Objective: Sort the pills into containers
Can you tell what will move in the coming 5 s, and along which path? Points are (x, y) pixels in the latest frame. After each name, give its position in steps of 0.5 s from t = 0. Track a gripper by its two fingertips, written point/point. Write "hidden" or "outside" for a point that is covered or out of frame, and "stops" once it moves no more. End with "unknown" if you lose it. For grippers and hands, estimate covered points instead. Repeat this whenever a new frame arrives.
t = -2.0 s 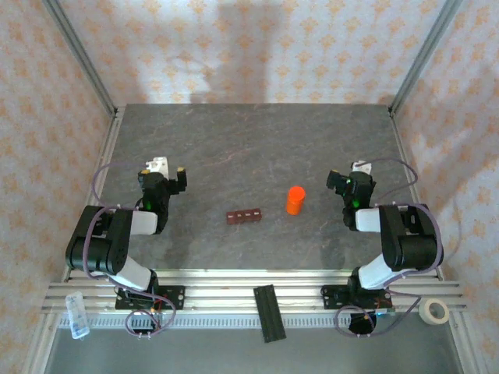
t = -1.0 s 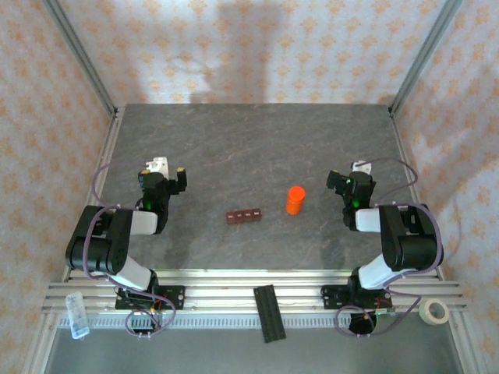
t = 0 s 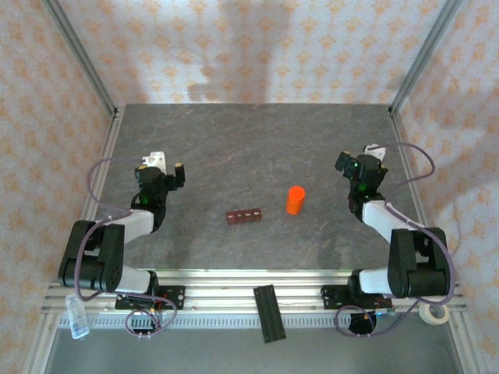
brown pill organizer: (243, 216) (243, 216) (243, 216) (243, 216) (245, 212) (248, 207) (249, 204) (249, 204) (249, 204) (250, 201) (251, 185)
robot's left gripper: (148, 167)/(176, 165) (141, 149)/(170, 141) (150, 168)/(177, 157) (150, 162)/(177, 150) (148, 162)/(175, 150) (150, 165)/(175, 152) (153, 166)/(179, 153) (156, 167)/(181, 154) (160, 170)/(184, 157) (163, 170)/(186, 156) (176, 172)/(195, 156)
robot's right gripper: (348, 155)/(375, 165) (333, 134)/(356, 146) (248, 185)/(272, 175) (237, 224)/(254, 203) (238, 227)/(253, 205) (239, 200)/(257, 181) (240, 199)/(260, 186) (246, 210)/(264, 200) (245, 214)/(261, 204) (249, 213)/(259, 207) (251, 202)/(259, 198)

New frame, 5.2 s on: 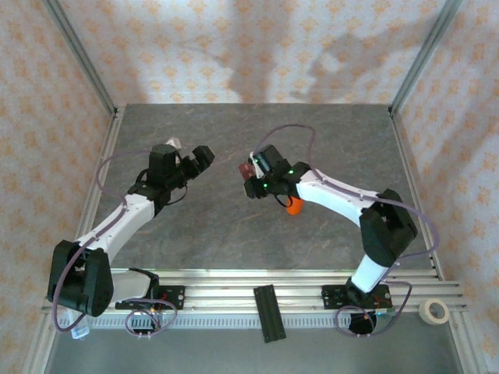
robot's left gripper: (193, 168)/(210, 153) (227, 162)/(238, 147) (239, 159)/(248, 144) (242, 158)/(251, 144) (248, 156)/(257, 142) (247, 156)/(259, 142) (242, 161)/(256, 147) (244, 162)/(258, 148) (246, 161)/(259, 147) (249, 160)/(262, 146) (258, 156)/(269, 141)

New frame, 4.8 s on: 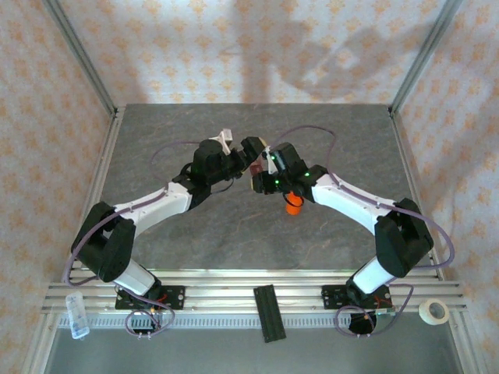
brown pill organizer: (258, 174) (256, 177) (253, 182) (250, 189) (248, 196) (248, 197) (251, 193) stops
robot's left gripper: (252, 159)/(265, 144) (249, 153)/(261, 138) (209, 160)/(224, 144) (202, 167)/(218, 151) (202, 167)/(218, 151) (202, 167)/(218, 151) (201, 170)/(220, 156) (202, 183)/(229, 179) (205, 188)/(232, 190) (213, 194)/(239, 200) (213, 190)/(239, 197)
robot's right gripper: (255, 184)/(263, 182) (253, 186)/(261, 185) (251, 202)/(258, 200) (244, 210)/(251, 205) (246, 214)/(261, 202) (265, 203)/(280, 191) (264, 188)/(281, 179) (258, 185)/(275, 181) (258, 192)/(275, 188) stops

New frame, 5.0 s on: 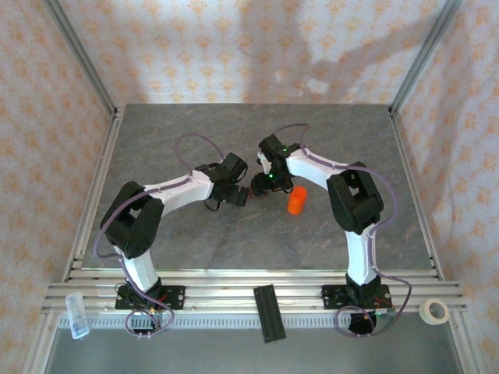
brown pill organizer: (251, 193) (251, 191) (251, 190) (249, 188) (250, 188) (254, 188) (260, 188) stops
robot's left gripper: (213, 190)/(239, 197) (214, 179)/(240, 183) (214, 176)/(239, 180) (212, 166)/(238, 167) (216, 181)/(240, 178) (232, 187)/(255, 183) (244, 189)/(267, 186) (246, 187)/(270, 184) (226, 166)/(249, 160) (217, 169)/(239, 162) (217, 173)/(240, 166)
robot's right gripper: (258, 193)/(275, 189) (257, 194)/(273, 190) (256, 193)/(272, 189) (252, 175)/(270, 171) (282, 168)/(302, 169) (295, 182)/(320, 185) (298, 185)/(323, 188) (298, 185)/(323, 188) (287, 190)/(311, 191) (288, 196)/(309, 194) (291, 198)/(305, 197)

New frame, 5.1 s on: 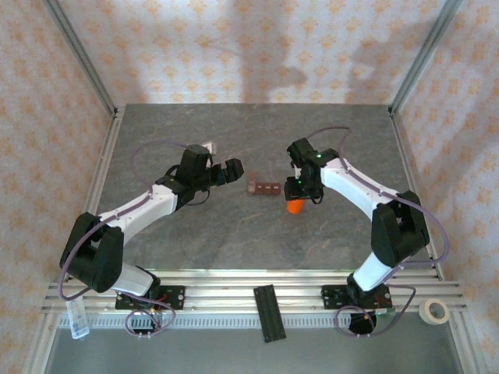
orange pill bottle: (296, 199) (289, 185) (281, 174) (271, 166) (261, 159) (258, 160) (255, 162) (252, 163) (253, 160) stops
robot's left gripper: (218, 174)/(240, 167) (218, 173)/(240, 167) (216, 162)/(240, 162) (224, 151)/(246, 165) (239, 155)/(257, 172) (243, 159)/(256, 172) (244, 160)/(256, 172) (243, 158)/(257, 172) (249, 162)/(259, 173) (249, 160)/(259, 169) (249, 164)/(259, 173)
robot's right gripper: (291, 197)/(304, 196) (288, 194)/(301, 193) (272, 155)/(284, 155) (268, 138)/(279, 139) (261, 155)/(272, 157) (253, 156)/(263, 157) (252, 156)/(262, 158) (251, 158)/(262, 160) (253, 159)/(263, 161) (260, 146)/(276, 152) (287, 141)/(306, 154)

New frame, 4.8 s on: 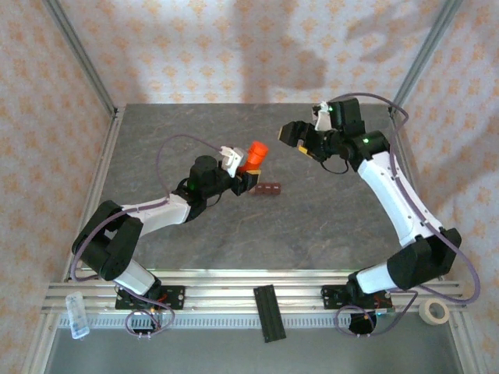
robot's right gripper: (281, 137)/(299, 147) (280, 141)/(297, 154) (261, 142)/(278, 154) (255, 146)/(269, 155) (254, 145)/(262, 148) (263, 131)/(277, 137) (256, 140)/(273, 151) (257, 145)/(268, 152) (260, 144)/(268, 145) (266, 131)/(282, 140) (259, 140)/(274, 152)

